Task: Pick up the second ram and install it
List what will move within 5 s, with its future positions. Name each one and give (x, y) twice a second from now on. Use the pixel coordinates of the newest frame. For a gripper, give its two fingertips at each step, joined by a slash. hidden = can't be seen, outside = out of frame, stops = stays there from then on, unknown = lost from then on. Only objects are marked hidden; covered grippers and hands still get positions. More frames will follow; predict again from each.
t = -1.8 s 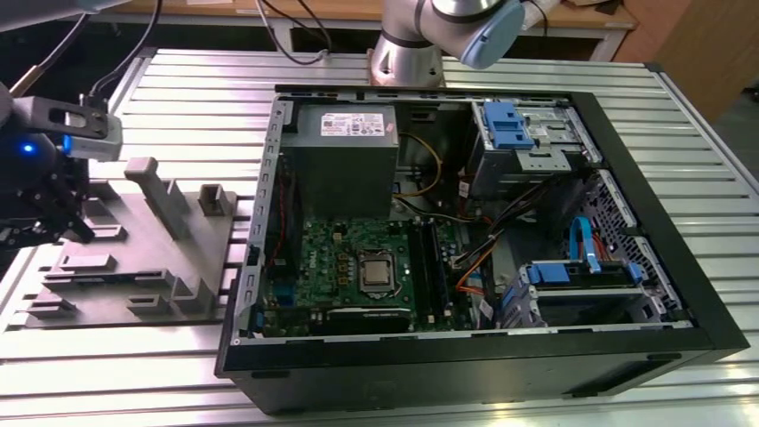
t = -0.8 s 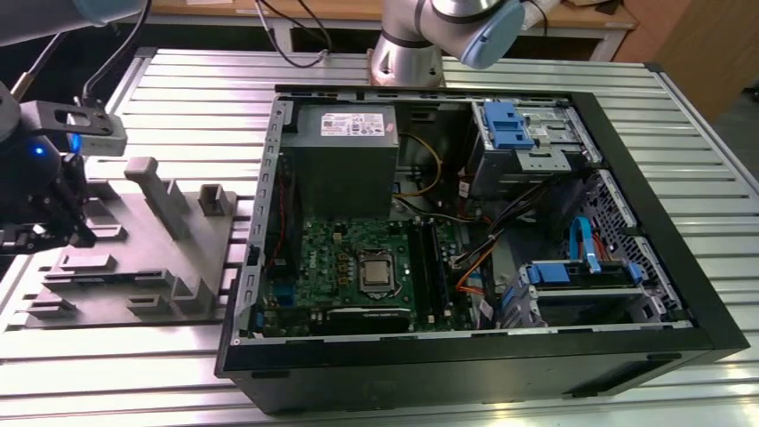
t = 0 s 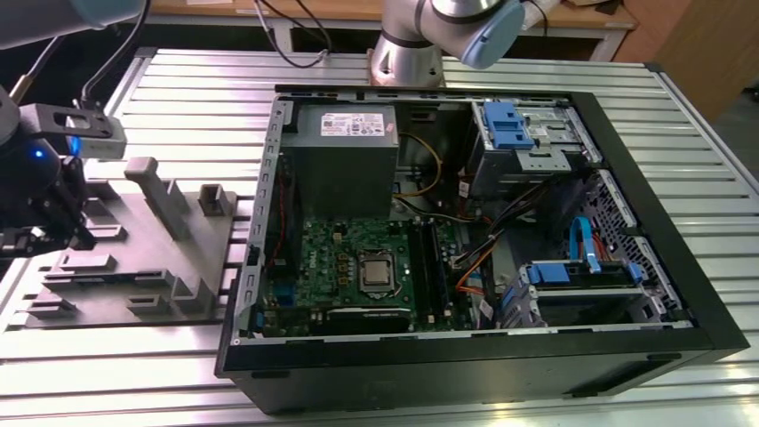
gripper: (87, 247)/(87, 247) (86, 254)/(86, 255) (85, 262)/(85, 262) (86, 265)/(86, 265) (89, 266)/(89, 267) (90, 269)/(90, 269) (92, 272)/(92, 272) stops

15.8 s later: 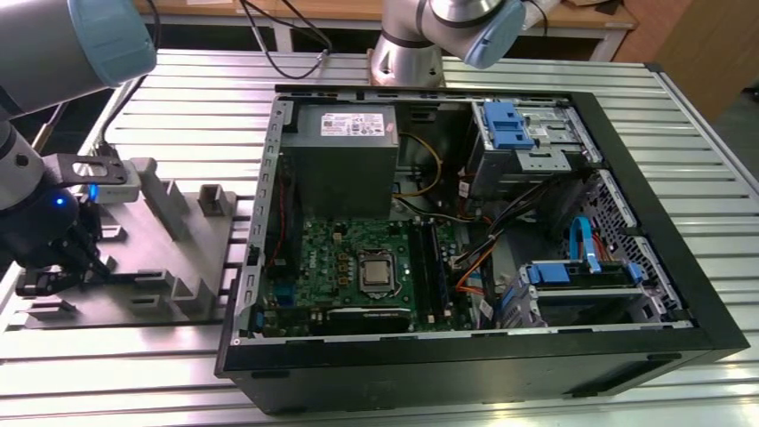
dark RAM stick: (106, 279) (106, 279) (103, 277) (100, 275) (95, 270) (90, 266) (86, 261) (80, 256) (73, 248) (64, 240) (54, 231)
gripper: (101, 276)/(100, 277) (101, 276)/(101, 277) (99, 275)/(99, 276) (97, 273)/(96, 274) (91, 268)/(91, 269) (87, 264)/(86, 265) (82, 259)/(82, 260) (75, 252)/(74, 254) (66, 245)/(66, 246) (56, 236)/(56, 237) (46, 226)/(45, 228)

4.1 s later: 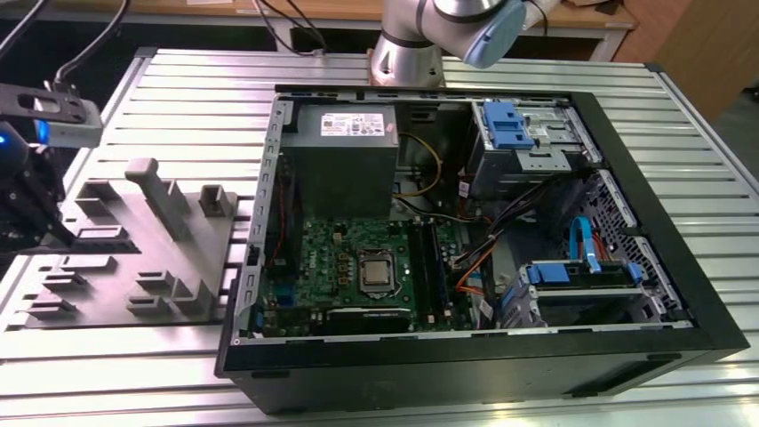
dark RAM stick: (71, 247) (62, 238) (52, 229) (42, 219) (31, 209) (20, 198) (8, 185) (2, 172) (0, 164) (0, 158) (10, 158)
gripper: (64, 243)/(64, 244) (54, 234)/(54, 235) (44, 225)/(44, 226) (33, 214)/(32, 215) (21, 203)/(21, 204) (10, 192)/(9, 193) outside outside outside stops

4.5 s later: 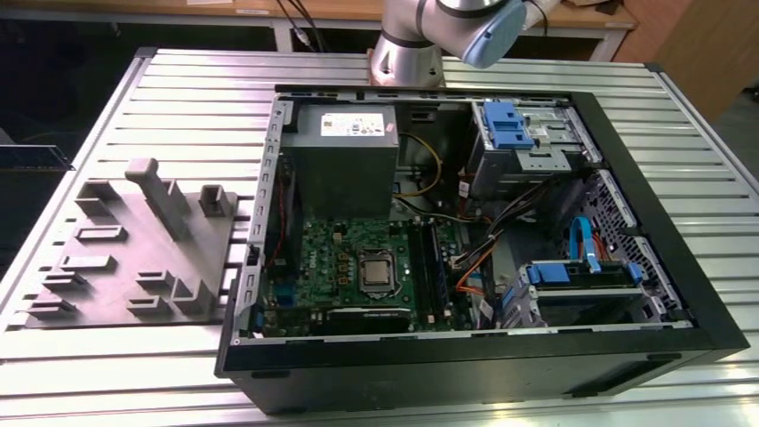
dark RAM stick: (0, 158) (10, 158) (20, 158) (31, 158) (46, 158) (70, 158) (97, 158) (124, 158) (152, 158) (181, 158) (209, 158)
gripper: outside outside outside (14, 151)/(13, 152) (40, 151)/(39, 152) (66, 151)/(65, 152) (93, 151)/(92, 152) (121, 151)/(121, 152) (149, 151)/(149, 152) (178, 151)/(177, 152) (205, 151)/(205, 152)

